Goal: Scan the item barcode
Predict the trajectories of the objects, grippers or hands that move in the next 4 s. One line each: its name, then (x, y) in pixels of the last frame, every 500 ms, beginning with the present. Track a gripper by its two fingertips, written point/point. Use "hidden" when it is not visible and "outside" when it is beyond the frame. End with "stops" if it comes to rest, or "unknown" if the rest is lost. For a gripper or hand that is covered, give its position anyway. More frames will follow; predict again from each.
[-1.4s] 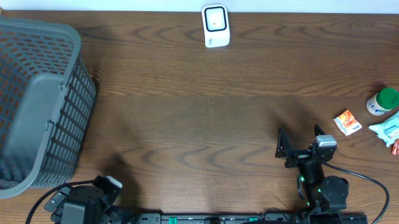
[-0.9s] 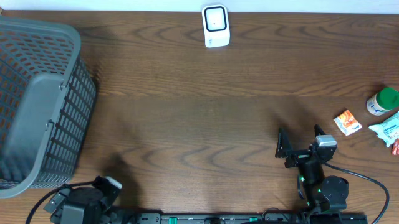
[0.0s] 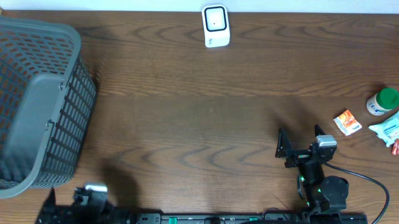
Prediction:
robot's left gripper: (55, 186)/(97, 191) (71, 147)/(116, 146) (91, 136)/(126, 133) (88, 139)/(118, 128) (84, 136)/(113, 124) (91, 132)/(123, 126) (96, 131)/(129, 126) stops

